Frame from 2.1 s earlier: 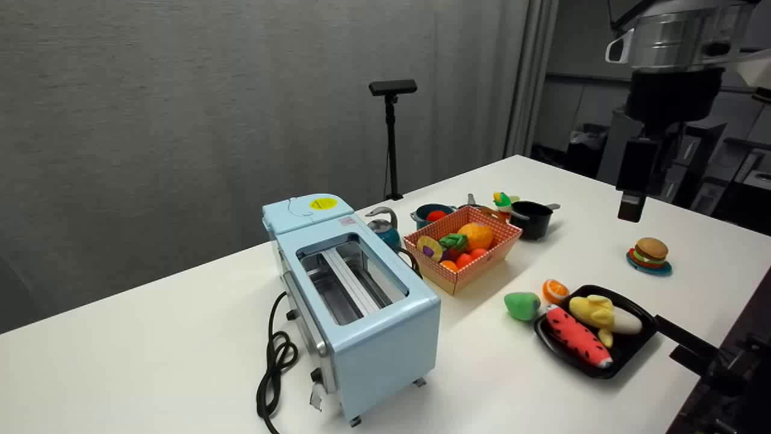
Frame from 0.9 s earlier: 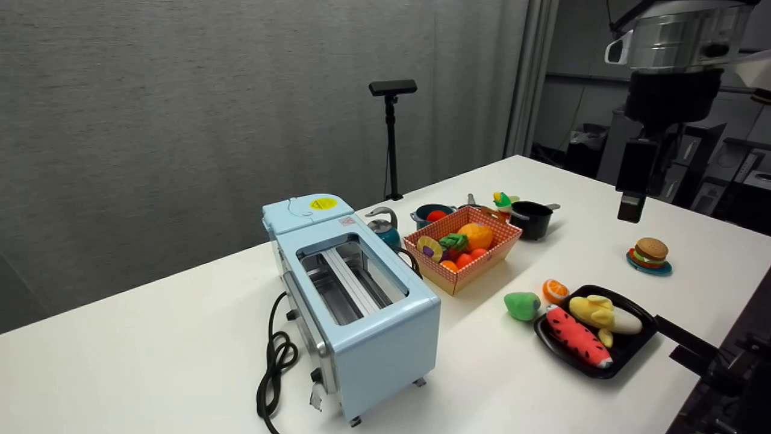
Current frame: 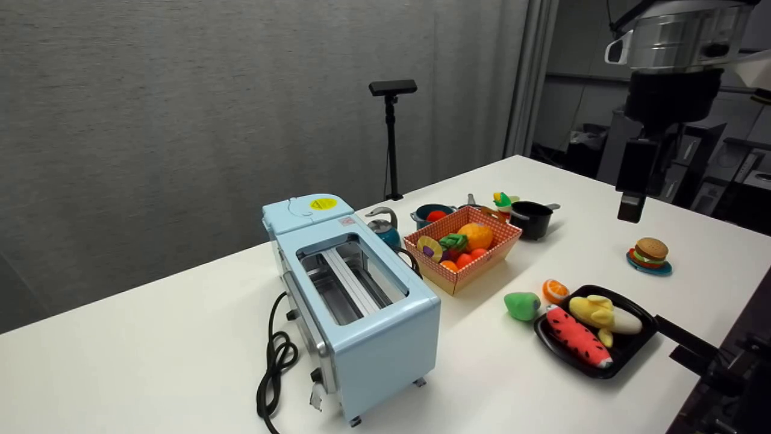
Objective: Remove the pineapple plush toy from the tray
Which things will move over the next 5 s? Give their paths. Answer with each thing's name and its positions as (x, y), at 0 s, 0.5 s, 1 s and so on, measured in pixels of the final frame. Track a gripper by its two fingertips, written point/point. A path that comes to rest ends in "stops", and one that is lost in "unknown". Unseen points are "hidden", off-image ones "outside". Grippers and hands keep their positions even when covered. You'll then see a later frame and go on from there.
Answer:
gripper: (649, 193)/(629, 217) (642, 184)/(621, 206) (600, 184)/(580, 208) (553, 206)/(536, 232) (535, 231)/(519, 257) (532, 243)/(516, 269) (528, 241)/(513, 267) (528, 240)/(515, 266) (528, 240)/(515, 266) (495, 218)/(479, 244) (459, 195)/(438, 217)

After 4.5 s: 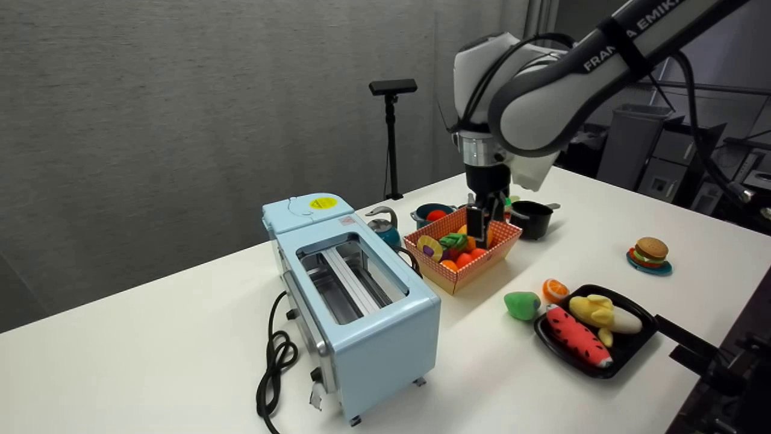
gripper: (498, 221)/(482, 247) (460, 196)/(440, 218) (447, 185)/(423, 202) (450, 179)/(426, 192) (457, 186)/(433, 200) (459, 200)/(436, 214) (461, 209)/(438, 223) (476, 215)/(453, 227) (481, 225)/(457, 237) (472, 230)/(449, 243) (460, 226)/(437, 239)

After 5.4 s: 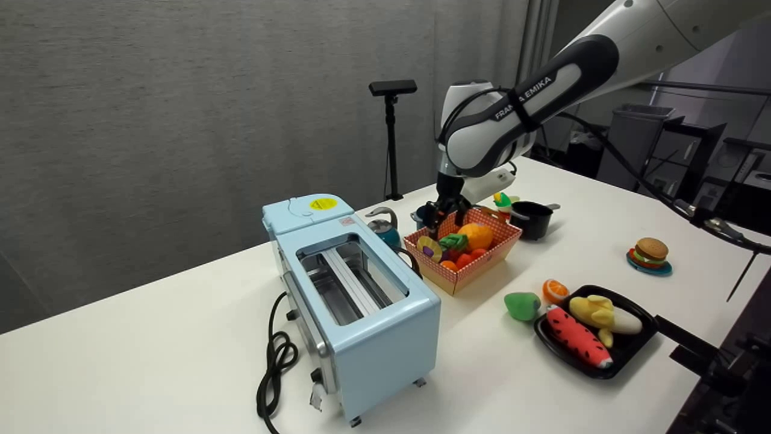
pineapple plush toy: (470, 237) (470, 237) (470, 237) (471, 238) (473, 239) (476, 239) (474, 240) (469, 241) (466, 242) (484, 243) (512, 248)
gripper: (457, 225)/(434, 238) (454, 225)/(431, 238) (455, 222)/(432, 235) (460, 226)/(437, 239) (480, 233)/(458, 245) (478, 242)/(466, 248) (468, 245)/(466, 247) (455, 248)/(452, 249) (457, 248)/(454, 250) (474, 248)/(471, 250) (503, 253)/(500, 255)

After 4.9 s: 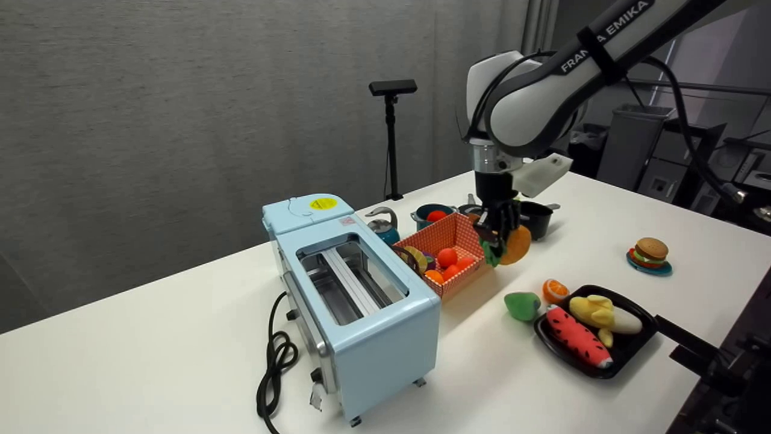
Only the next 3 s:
pineapple plush toy: (508, 246) (535, 265) (547, 290) stops
gripper: (499, 252)/(496, 254) (530, 269)/(527, 272) (548, 276)/(536, 287) (556, 273)/(532, 295) (559, 277)/(535, 300) stops

